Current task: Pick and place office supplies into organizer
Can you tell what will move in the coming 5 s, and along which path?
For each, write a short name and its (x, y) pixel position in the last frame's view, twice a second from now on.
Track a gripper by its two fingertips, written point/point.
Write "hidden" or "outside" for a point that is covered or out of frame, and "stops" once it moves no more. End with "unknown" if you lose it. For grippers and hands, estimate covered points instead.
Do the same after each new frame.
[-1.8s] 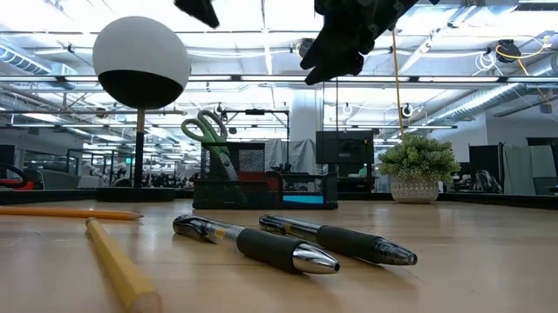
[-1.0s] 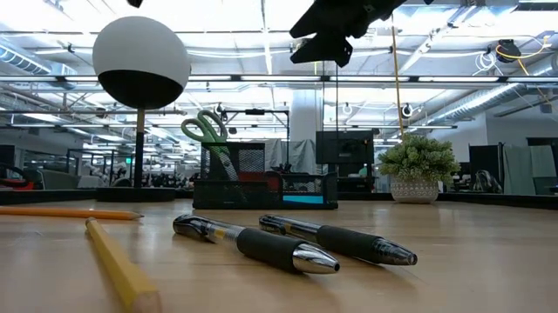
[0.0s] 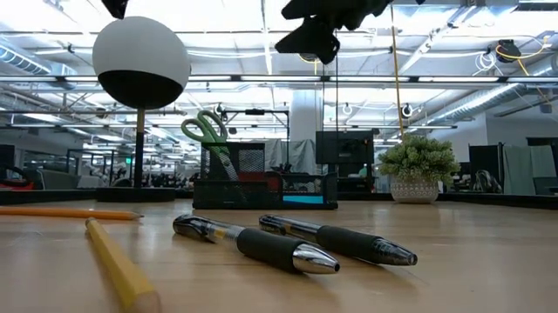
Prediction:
robot's right gripper: (280, 16)/(276, 48) (300, 29)/(292, 66) (259, 43)/(273, 87) (294, 83)/(323, 118) outside/(215, 60) (195, 32)/(242, 84) (199, 34)/(253, 88) (200, 95)/(266, 128) (257, 125)/(311, 140) (130, 55)/(200, 110) outside/(141, 78)

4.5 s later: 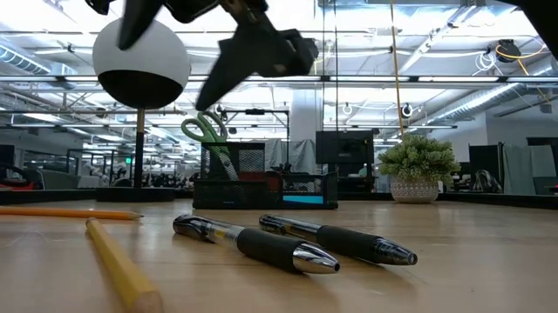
black pen with smoky tip: (337, 239) (337, 239) (337, 239) (337, 239) (337, 239) (337, 239) (337, 239) (337, 239) (339, 240) (384, 237) (397, 224)
robot's right gripper: (130, 55)/(200, 110) outside/(141, 78) outside/(79, 33) (107, 67)/(194, 135) (222, 172)/(282, 192) (200, 169)/(258, 190) (261, 210)/(307, 212) (278, 255)/(325, 250) (294, 240)/(323, 238) (332, 238)/(338, 237) (322, 237)/(326, 236)

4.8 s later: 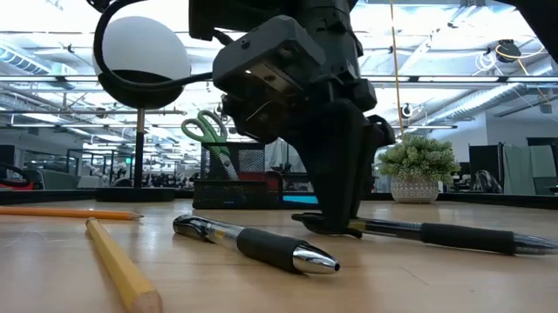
black pen with smoky tip: (425, 233) (355, 210) (284, 187) (219, 134) (198, 112) (212, 80) (251, 61) (259, 75) (256, 91) (250, 103) (248, 126)
robot's left gripper: outside outside outside outside outside outside outside outside (158, 0)/outside outside outside
robot's right gripper: (338, 237)/(341, 237) (282, 234)/(284, 234) (232, 182)/(234, 182) (181, 111)/(184, 112) (177, 90)/(179, 91) (198, 59)/(200, 60) (256, 41)/(257, 42) (258, 55)/(259, 56) (248, 65)/(249, 66) (248, 81)/(249, 82) (245, 108)/(246, 109)

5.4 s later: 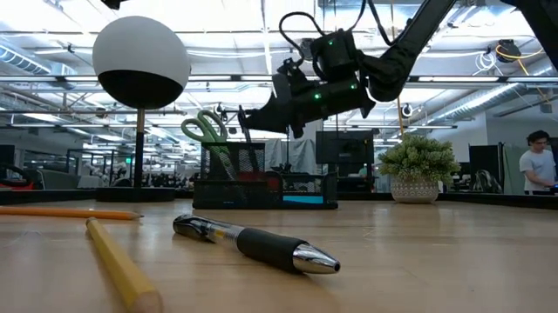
black pen with smoky tip: (248, 141) (250, 148) (232, 170) stops
robot's right gripper: (245, 122)/(245, 122) (246, 127)/(247, 128) (245, 126)/(248, 128) (243, 118)/(246, 121) (233, 85)/(235, 89) (234, 17)/(234, 22) (236, 20)/(238, 27) (250, 11)/(251, 21) outside outside/(256, 5) (265, 121)/(273, 126)

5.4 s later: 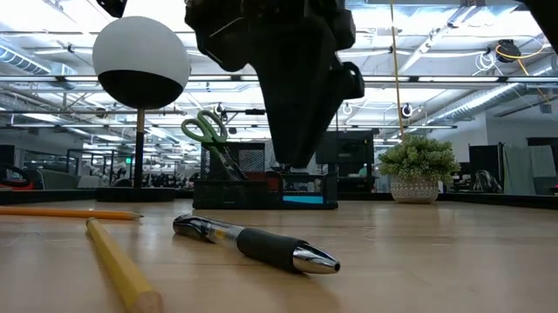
black pen with chrome tip: (256, 244) (256, 244) (256, 244) (256, 244) (256, 244) (256, 244) (256, 244) (256, 244) (281, 239) (250, 236) (250, 236)
robot's right gripper: (293, 165)/(302, 168) (252, 139)/(267, 150) (191, 133)/(208, 146) (67, 52)/(94, 80) (157, 99)/(176, 119) (230, 185)/(251, 200) (188, 181)/(237, 213) (241, 250)/(274, 253) (308, 258)/(329, 249) (248, 213)/(278, 220) (192, 188)/(232, 210)

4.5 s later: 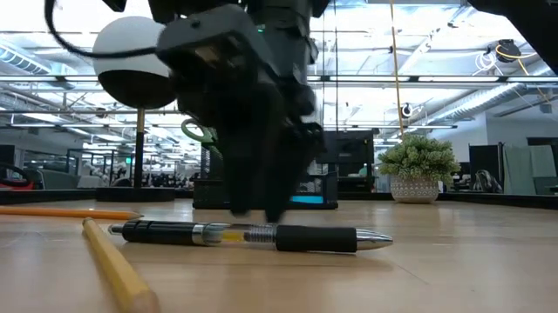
black pen with chrome tip: (250, 236) (250, 236) (250, 236) (250, 236) (253, 232) (252, 229) (229, 223) (177, 159) (182, 117) (208, 54) (247, 33)
yellow pencil: (119, 267) (121, 267) (122, 267) (122, 267) (73, 268) (7, 250) (1, 229) stops
robot's right gripper: (248, 213)/(278, 220) (192, 188)/(232, 210) (247, 212)/(269, 218) (306, 260)/(308, 246) (323, 268)/(322, 260) (303, 256)/(304, 255) (272, 233)/(272, 233) (205, 169)/(206, 169) (163, 144)/(164, 144) (213, 67)/(214, 68) (248, 52)/(249, 53)

